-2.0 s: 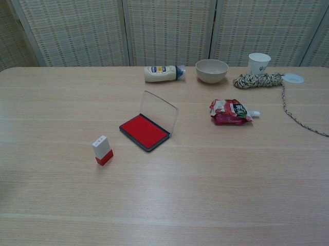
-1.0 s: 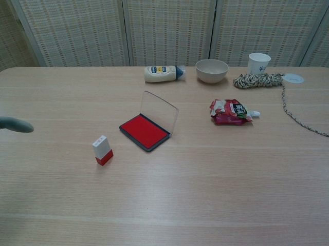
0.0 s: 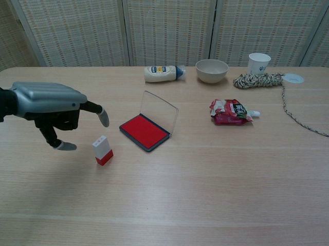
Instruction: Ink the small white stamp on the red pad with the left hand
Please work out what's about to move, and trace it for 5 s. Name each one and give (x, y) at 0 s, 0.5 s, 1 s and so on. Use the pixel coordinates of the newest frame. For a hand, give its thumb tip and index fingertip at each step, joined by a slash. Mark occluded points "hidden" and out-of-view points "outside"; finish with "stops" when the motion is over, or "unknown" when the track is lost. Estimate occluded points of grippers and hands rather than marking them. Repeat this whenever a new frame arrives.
small white and red stamp: (103, 151) (103, 151) (103, 151) (103, 151) (102, 152) (97, 155) (97, 155) (108, 140) (132, 127) (145, 121) (147, 121)
left robot hand: (76, 148)/(107, 127) (87, 150)/(115, 132) (84, 150)/(109, 134) (86, 155)/(109, 139) (89, 157)/(108, 144) (90, 156)/(103, 147) (90, 155)/(102, 147) (101, 141)/(113, 131) (126, 128)/(137, 120) (139, 120)/(150, 113) (142, 121)/(152, 113)

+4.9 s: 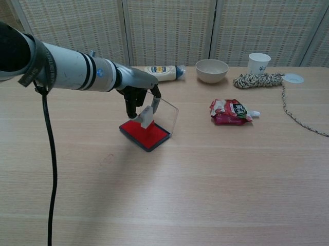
small white and red stamp: (147, 120) (145, 121) (145, 121) (145, 126) (146, 127) (142, 120) (114, 134) (106, 146) (109, 153) (109, 157) (107, 158)
left robot hand: (142, 121)/(153, 113) (141, 121)/(151, 114) (141, 121)/(151, 114) (141, 126)/(151, 119) (141, 127)/(151, 120) (136, 120)/(148, 112) (108, 136)/(119, 126) (99, 148)/(111, 138) (103, 155)/(114, 145) (102, 159)/(113, 149) (101, 161)/(113, 148)

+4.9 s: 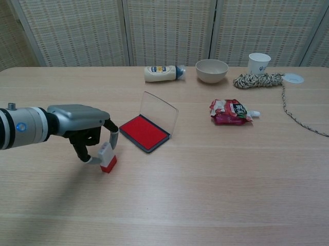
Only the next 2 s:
left robot hand: (102, 161)/(112, 150) (99, 163)/(117, 141) (79, 151)/(105, 111) (51, 132)/(85, 73) outside

